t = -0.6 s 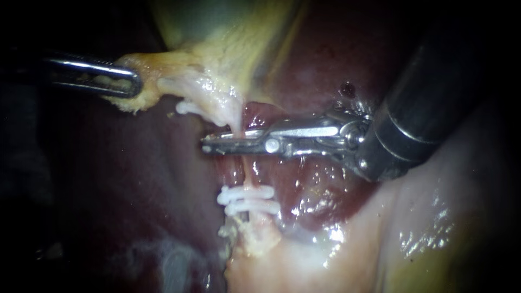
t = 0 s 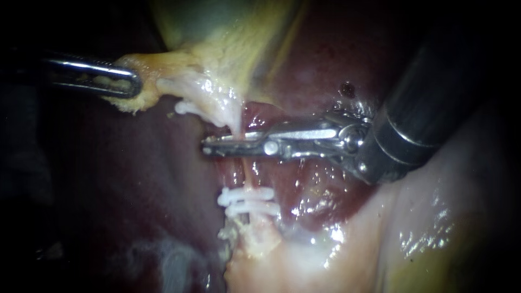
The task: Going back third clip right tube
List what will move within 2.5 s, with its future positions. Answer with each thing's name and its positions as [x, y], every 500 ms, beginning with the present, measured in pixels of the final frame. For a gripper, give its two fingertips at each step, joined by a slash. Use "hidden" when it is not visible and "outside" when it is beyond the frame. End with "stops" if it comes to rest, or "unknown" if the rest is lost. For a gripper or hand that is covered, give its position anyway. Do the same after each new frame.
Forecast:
white plastic surgical clip: [231, 145] [233, 141] [233, 140] [233, 141] [242, 143] [254, 145]
thin pink tissue tube: [245, 162] [245, 160] [245, 160] [245, 160] [253, 162] [263, 164]
left gripper: [142, 82]/[138, 90] [142, 83]/[138, 90] [141, 84]/[138, 91] [140, 84]/[137, 92] [156, 93]/[153, 101] [177, 104]/[173, 112]
right gripper: [205, 141]/[204, 151] [209, 134]/[202, 164] [240, 130]/[234, 169] [278, 127]/[275, 173] [294, 128]/[293, 177] [305, 131]/[304, 181]

